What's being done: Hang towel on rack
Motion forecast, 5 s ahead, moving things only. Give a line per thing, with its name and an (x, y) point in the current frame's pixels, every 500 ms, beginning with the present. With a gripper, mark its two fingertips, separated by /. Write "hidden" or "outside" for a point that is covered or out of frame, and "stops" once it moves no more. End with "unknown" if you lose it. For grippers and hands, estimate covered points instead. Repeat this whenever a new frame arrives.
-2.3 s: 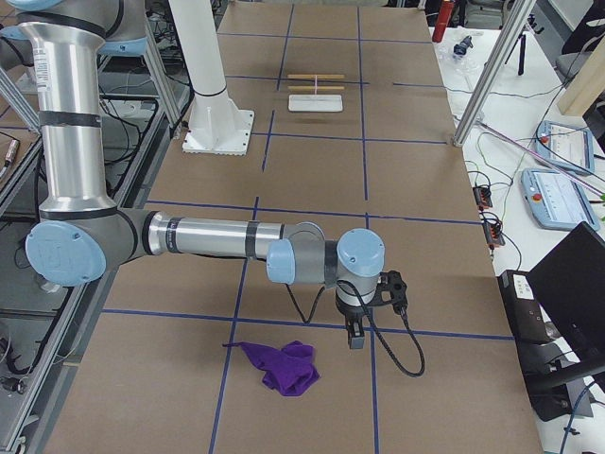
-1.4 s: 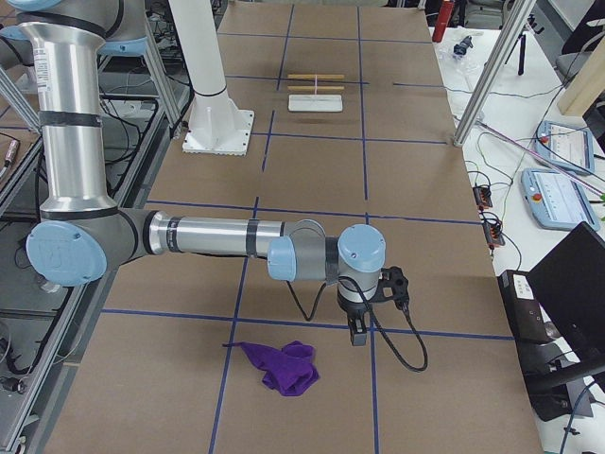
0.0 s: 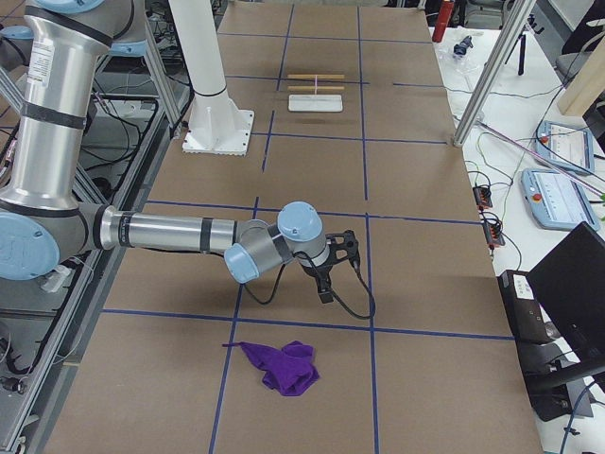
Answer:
purple towel: (285, 367) (285, 367) (285, 367) (285, 367) (285, 367) (285, 367) (287, 359) (291, 347) (296, 333) (329, 283) (344, 228)
robot's left gripper: outside outside outside outside outside outside outside outside (372, 2)/(361, 9) (379, 19)/(371, 23) (371, 48)/(371, 51)
robot's right gripper: (324, 268)/(330, 298) (287, 299)/(287, 330) (263, 328)/(262, 358) (256, 329)/(258, 356) (251, 335)/(253, 356) (248, 339)/(250, 356) (249, 347)/(249, 348) (266, 326)/(267, 327) (306, 285)/(306, 286) (343, 240)/(343, 240) (349, 182)/(350, 183)

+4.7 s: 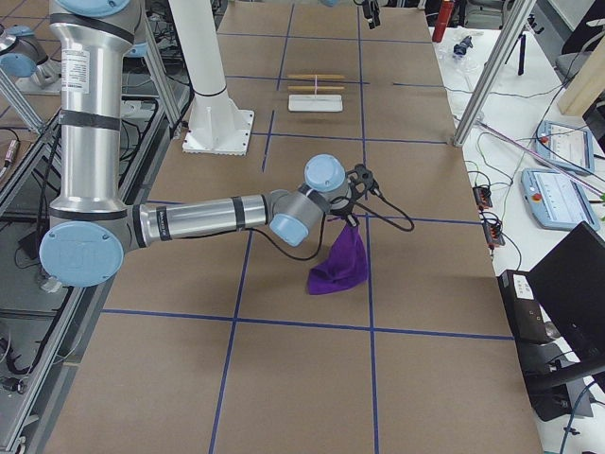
purple towel: (341, 266) (345, 208) (344, 171) (340, 149) (337, 140) (334, 132) (331, 124) (328, 122) (327, 121) stops
robot's left gripper: (378, 29)/(372, 32) (364, 60)/(368, 62) (354, 92)/(362, 94) (349, 99)/(357, 101) (338, 101)/(347, 104) (329, 102)/(339, 105) (328, 101)/(338, 104) (330, 102)/(335, 103) (332, 101)/(332, 101) (331, 99)/(331, 99) (329, 92)/(329, 92)
robot's right gripper: (348, 218)/(348, 219) (349, 162)/(349, 163) (342, 125)/(343, 125) (336, 106)/(337, 106) (335, 97)/(335, 97) (328, 86)/(328, 87) (326, 82)/(327, 82) (326, 80)/(326, 80) (326, 79)/(326, 80) (318, 78)/(324, 85) (312, 83)/(326, 100)

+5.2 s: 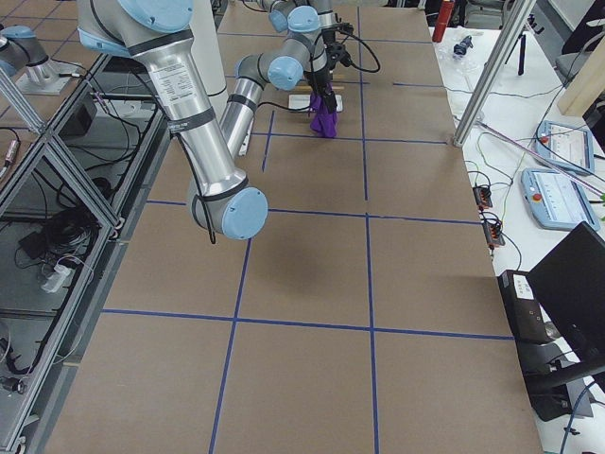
purple towel: (323, 115) (323, 105) (324, 97) (326, 90) stops
robot's left gripper: (329, 83)/(329, 83) (330, 73)/(330, 74) (332, 68)/(332, 68) (333, 67)/(333, 67) (338, 62)/(335, 68) (354, 34)/(347, 44) (357, 6)/(354, 16) outside outside outside outside
robot's right gripper: (318, 96)/(331, 112) (331, 132)/(349, 145) (336, 161)/(357, 174) (336, 166)/(357, 180) (336, 181)/(355, 198) (325, 238)/(337, 262) (304, 277)/(308, 308) (304, 283)/(304, 315) (309, 282)/(310, 314) stops

